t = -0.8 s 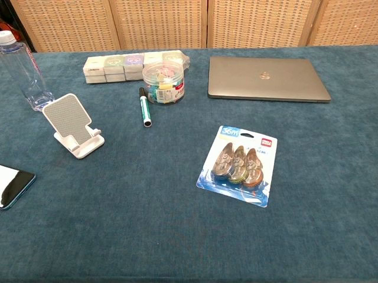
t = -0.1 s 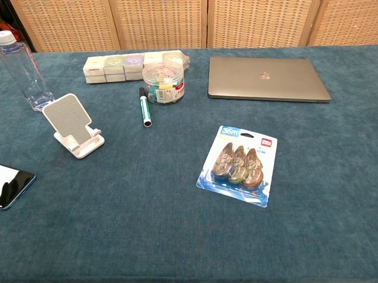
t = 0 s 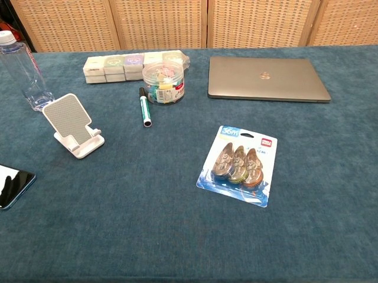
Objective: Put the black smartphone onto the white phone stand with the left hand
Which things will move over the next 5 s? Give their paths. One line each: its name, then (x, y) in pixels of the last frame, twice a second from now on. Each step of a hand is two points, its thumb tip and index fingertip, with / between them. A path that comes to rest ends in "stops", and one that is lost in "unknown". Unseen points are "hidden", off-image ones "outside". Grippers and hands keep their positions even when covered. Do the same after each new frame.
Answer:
black smartphone: (7, 185) (7, 185) (7, 185) (4, 187) (2, 187) (1, 155) (5, 104) (39, 65) (54, 86) (58, 98) (61, 99)
left robot hand: outside (0, 174)/(15, 146) (0, 187)/(21, 156) (0, 199)/(17, 169) (0, 202)/(12, 172) outside outside (27, 89)/(73, 68) (41, 108)/(86, 91) (44, 120)/(88, 105) (47, 118)/(91, 105)

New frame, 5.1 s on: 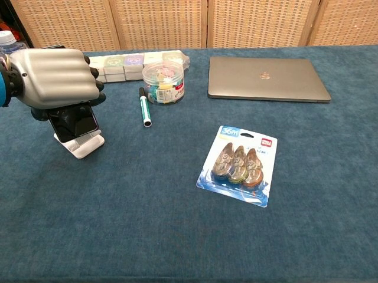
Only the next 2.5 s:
black smartphone: (62, 98) (61, 102) (62, 106) (60, 109) stops
left robot hand: (47, 117)/(92, 104) (47, 121)/(92, 109) (49, 126)/(94, 114) (47, 128)/(116, 106) (41, 118)/(118, 82) (38, 110)/(115, 66)

